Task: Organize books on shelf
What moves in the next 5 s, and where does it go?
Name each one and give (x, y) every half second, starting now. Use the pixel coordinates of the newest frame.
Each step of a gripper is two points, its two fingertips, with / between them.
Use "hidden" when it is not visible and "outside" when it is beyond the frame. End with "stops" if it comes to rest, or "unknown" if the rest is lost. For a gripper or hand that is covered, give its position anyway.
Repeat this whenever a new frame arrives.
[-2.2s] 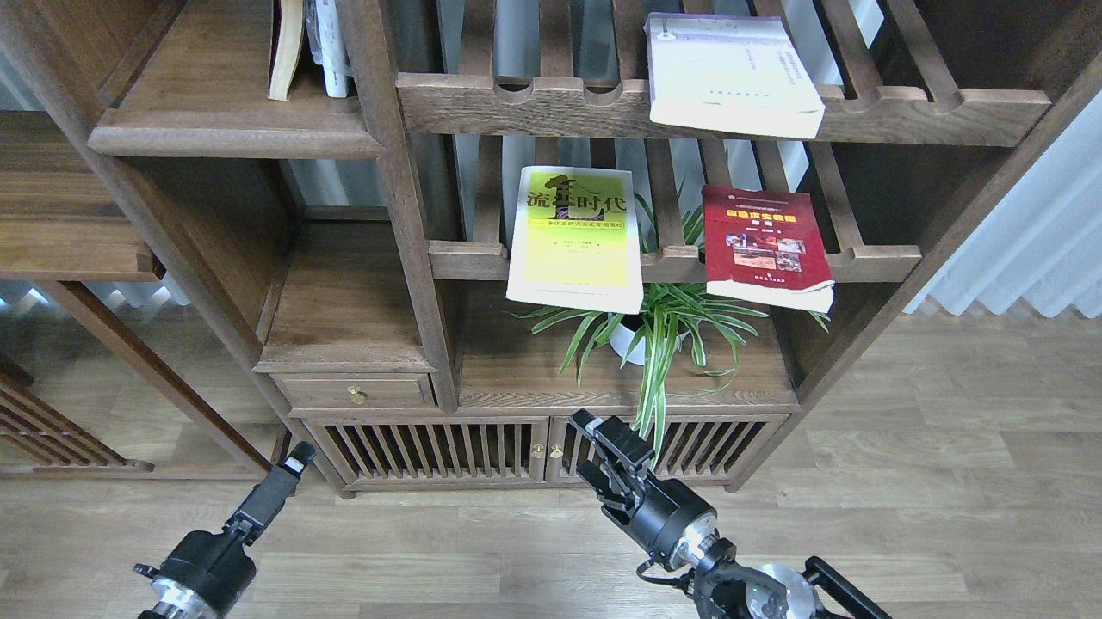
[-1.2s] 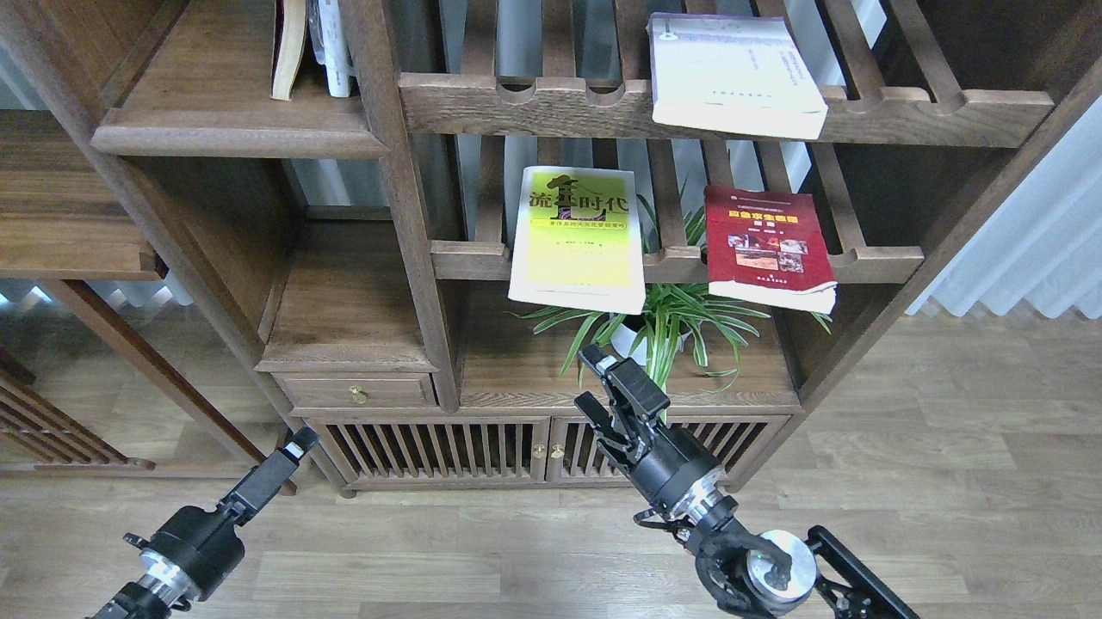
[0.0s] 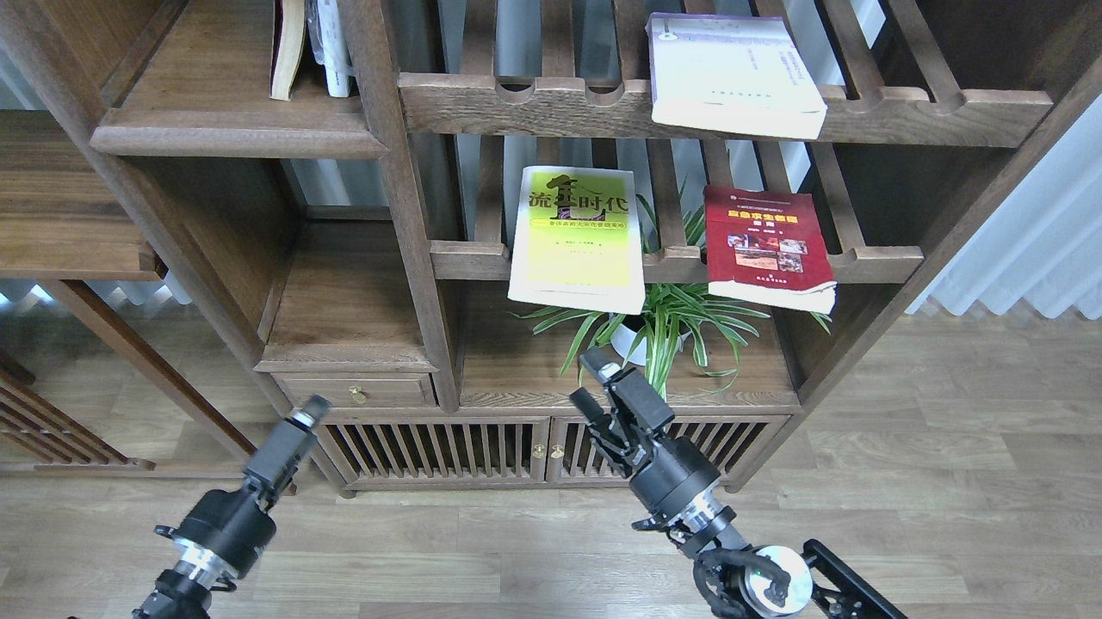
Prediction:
robot's left gripper: (279, 385)/(350, 420) (250, 356)/(324, 388) (218, 333)/(296, 363) (211, 334)/(290, 364) (232, 362)/(307, 393) (234, 357)/(310, 387) (231, 353)/(307, 383) (207, 348)/(286, 376) (202, 347)/(282, 374) (199, 346)/(279, 373) (190, 342)/(271, 368)
robot's right gripper: (617, 354)/(556, 392) (650, 358)/(587, 383) (638, 358)/(575, 386) (662, 346)/(597, 369) (663, 350)/(598, 373) (660, 350)/(596, 374) (680, 344)/(614, 364) (738, 334)/(670, 341) (747, 308)/(679, 314) (757, 292)/(688, 297) (777, 291)/(709, 293)

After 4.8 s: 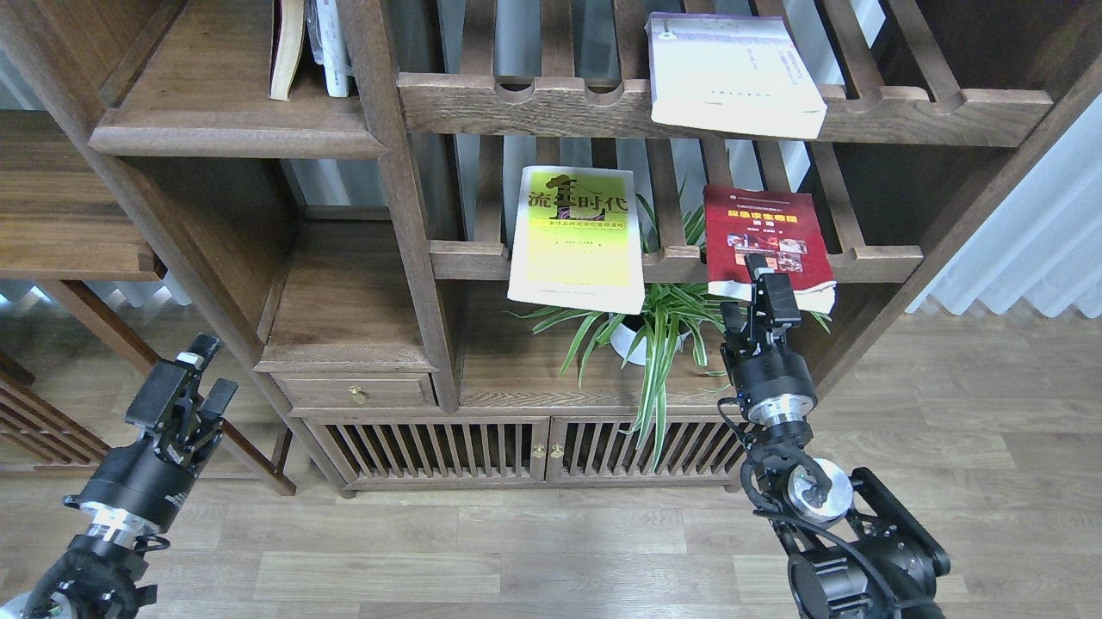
red book: (766, 248) (766, 248) (766, 248) (766, 248) (764, 245) (756, 228) (790, 238) (905, 313) (870, 392) (766, 430) (670, 432)
robot's left gripper: (195, 344)/(275, 371) (186, 340)/(268, 366) (175, 337)/(258, 362) (166, 334)/(250, 358) (152, 329)/(238, 353) (150, 330)/(236, 353) (150, 331)/(236, 354) (159, 337)/(244, 360) (184, 363)/(263, 387) (214, 412)/(284, 442) (228, 400)/(296, 439)
robot's right gripper: (775, 285)/(707, 286) (784, 289)/(716, 289) (803, 278)/(750, 274) (787, 276)/(750, 274) (786, 267)/(771, 266) (773, 242)/(769, 241) (842, 275)/(839, 274) (949, 388)/(945, 386) (881, 431)/(877, 429) (772, 460)/(768, 459) (681, 457)/(676, 457)

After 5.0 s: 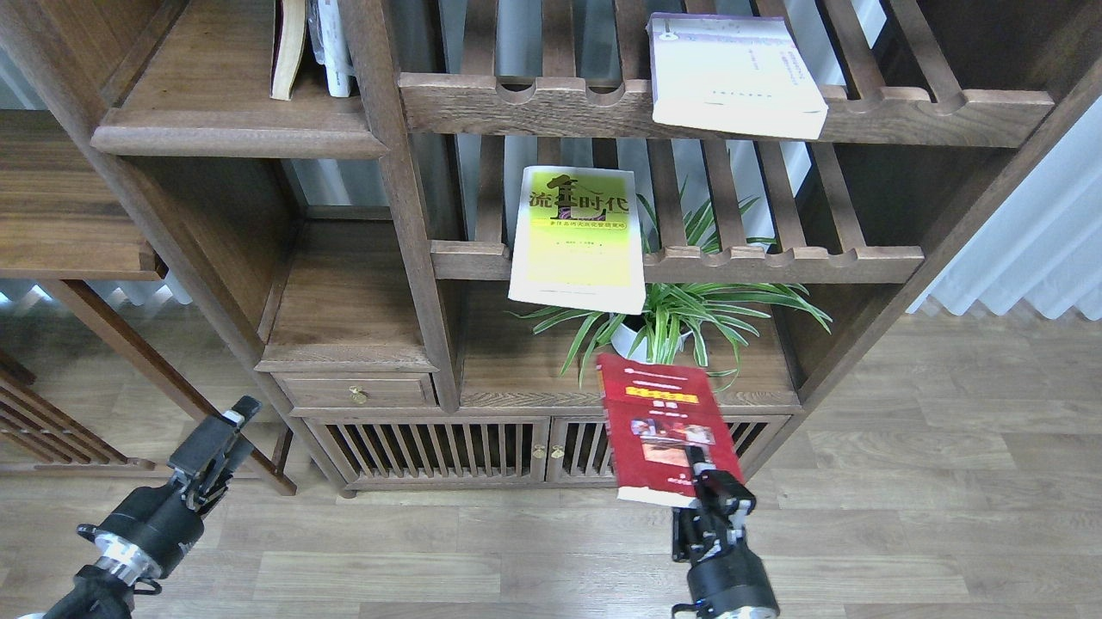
red book: (666, 432) (561, 461) (489, 495) (474, 504) (467, 506) (467, 506) (461, 511) (456, 518) (466, 511) (424, 497) (374, 515)
robot's left gripper: (227, 399)/(295, 437) (231, 431)/(287, 484) (278, 517)/(330, 573) (337, 518)/(391, 572) (342, 459)/(395, 510) (392, 459)/(435, 504) (402, 461)/(440, 503) (450, 492)/(453, 496) (470, 491)/(470, 491) (420, 476)/(421, 477) (364, 503)/(365, 504)
robot's right gripper: (677, 458)/(673, 458) (591, 476)/(586, 477) (520, 506)/(515, 508) (506, 518)/(501, 521) (499, 514)/(495, 517) (499, 514)/(495, 517) (495, 521)/(491, 524) (489, 528)/(485, 531) (506, 518)/(471, 544) (566, 464)/(505, 506) (623, 450)/(563, 487)

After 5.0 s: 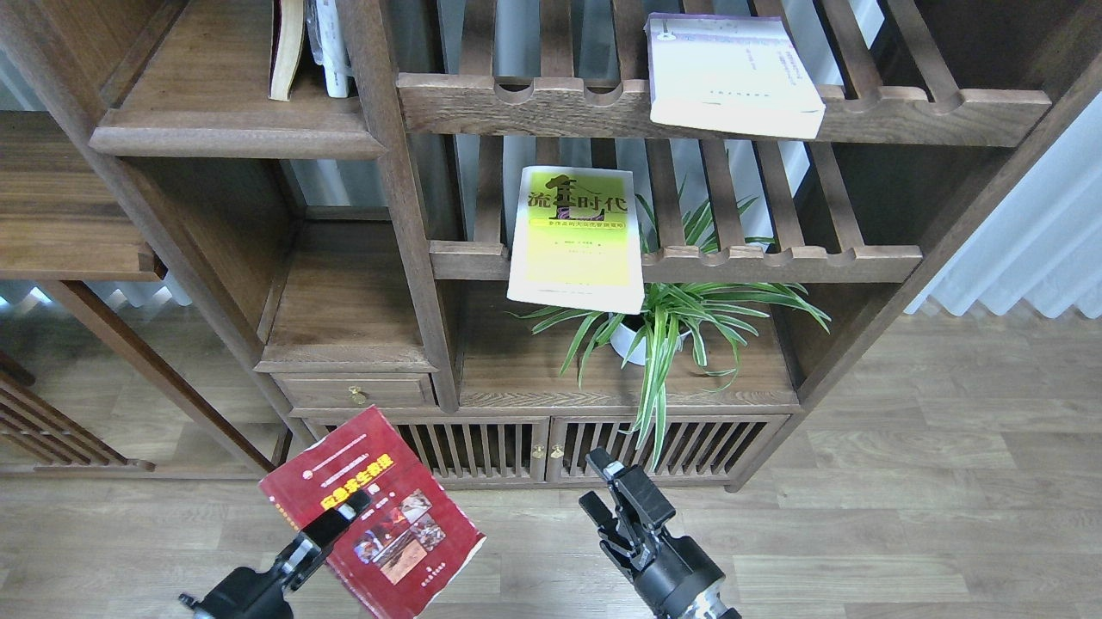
red book: (372, 516) (302, 549) (215, 554) (119, 554) (40, 541) (53, 519) (66, 464) (46, 392) (46, 305) (67, 160) (69, 75)
robot's left gripper: (362, 503)/(364, 504) (297, 544)/(299, 545) (184, 602)/(185, 603) (84, 594)/(86, 595) outside (8, 504)/(11, 505) (17, 448)/(20, 449) outside outside (21, 123)/(24, 125) outside
robot's right gripper: (625, 448)/(565, 484) (662, 437)/(602, 463) (653, 432)/(591, 457) (636, 438)/(575, 465) (633, 444)/(572, 473) (634, 447)/(574, 475) (631, 443)/(571, 473) (632, 438)/(572, 469) (630, 423)/(570, 454) (633, 416)/(572, 446) (632, 404)/(571, 434)

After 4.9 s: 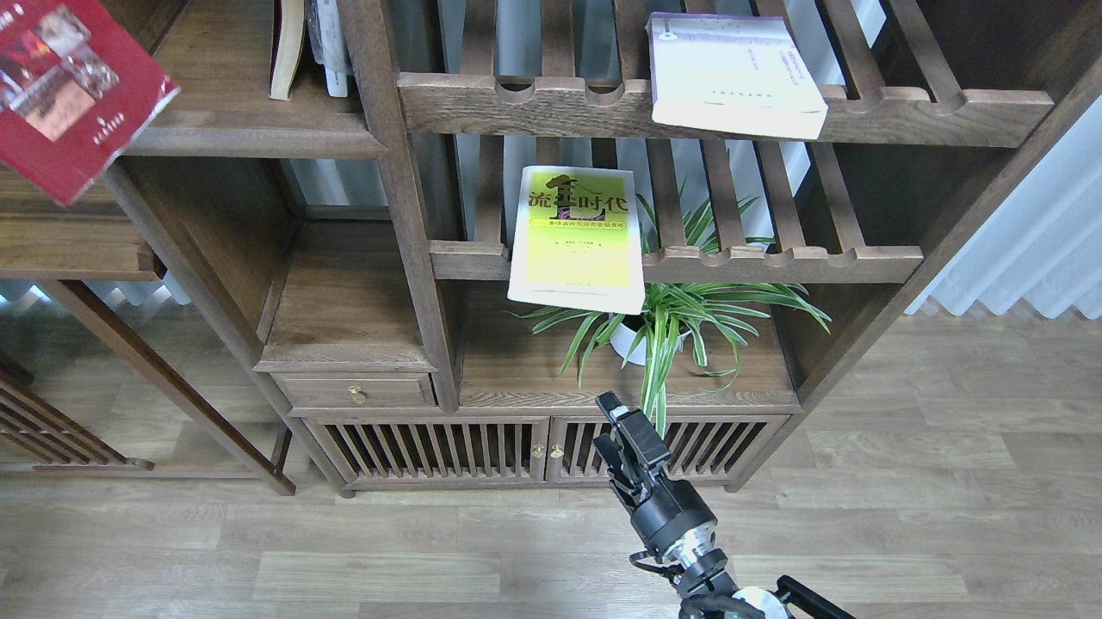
red book: (59, 83) (104, 49) (150, 16) (160, 1) (185, 0) hidden (212, 3) (227, 9) (236, 14) (233, 29) (231, 34)

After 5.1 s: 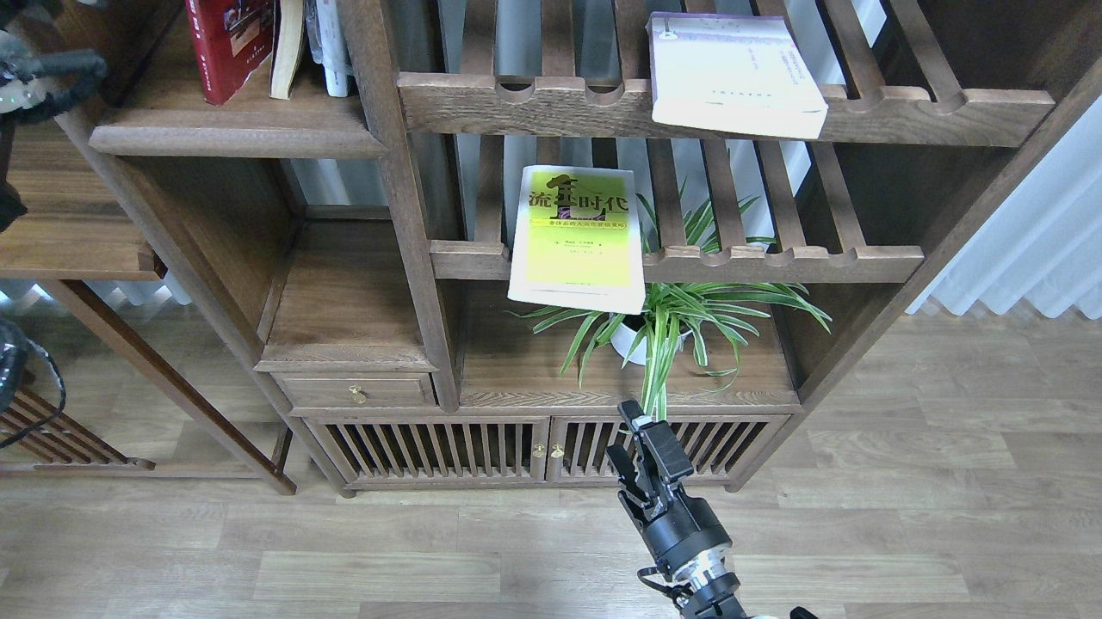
robot's left gripper: outside outside outside outside (98, 143)/(166, 199) (107, 262)/(182, 315) (129, 329)/(208, 379) (95, 341)/(176, 389) (84, 344)/(166, 391) (96, 362)/(173, 409) (102, 356)/(178, 403)
robot's right gripper: (649, 416)/(585, 439) (645, 411)/(581, 435) (644, 387)/(578, 411) (644, 380)/(578, 404) (641, 368)/(575, 392) (682, 335)/(613, 359) (702, 307)/(629, 333) (710, 212)/(632, 238) (717, 152)/(633, 182) (756, 114)/(672, 135) (749, 109)/(671, 125)

